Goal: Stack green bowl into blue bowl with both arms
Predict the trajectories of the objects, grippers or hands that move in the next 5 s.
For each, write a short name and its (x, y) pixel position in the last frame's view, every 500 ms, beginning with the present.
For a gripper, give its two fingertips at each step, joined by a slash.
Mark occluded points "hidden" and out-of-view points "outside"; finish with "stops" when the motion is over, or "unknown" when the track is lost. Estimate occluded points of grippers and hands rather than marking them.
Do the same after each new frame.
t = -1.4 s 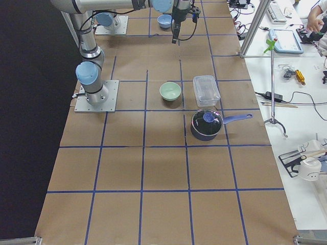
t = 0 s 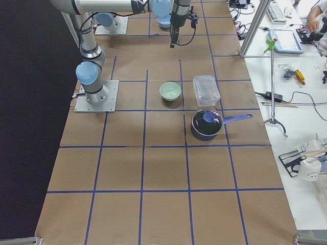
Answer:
green bowl: (170, 91) (170, 91) (170, 91) (170, 91) (170, 91) (170, 91) (170, 91) (171, 89) (176, 82) (180, 75) (181, 67)
right gripper: (172, 48)/(173, 45) (169, 64)/(170, 61) (165, 80)/(167, 77) (166, 91)/(168, 88) (170, 99)/(172, 95) (172, 101)/(173, 97) (172, 101)/(173, 98) (174, 98)/(174, 96) (178, 91)/(178, 89) (181, 84)/(182, 82) (182, 77)/(183, 75)
left gripper: outside outside outside outside (166, 23)/(166, 20) (165, 24)/(166, 21) (165, 24)/(166, 23) (167, 26)/(167, 25) (173, 31)/(174, 30) (180, 36)/(180, 34) (180, 43)/(180, 41)

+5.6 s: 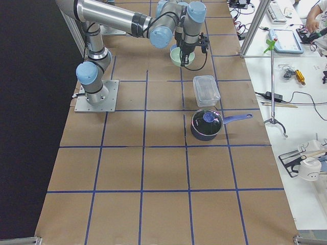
green bowl: (182, 57) (182, 57) (184, 53) (186, 44) (184, 41) (182, 44) (180, 48) stops
right gripper: (183, 66)/(183, 64) (183, 66)/(183, 64) (184, 62)/(185, 60) (184, 52)/(184, 50) (182, 47)/(182, 45) (180, 51)/(180, 49) (177, 54)/(178, 52) (179, 51)/(180, 48) (180, 47)/(182, 45) (173, 45)/(174, 43) (168, 44)/(169, 42)
left gripper: (178, 52)/(179, 51) (179, 44)/(179, 42) outside outside outside outside outside outside outside outside outside

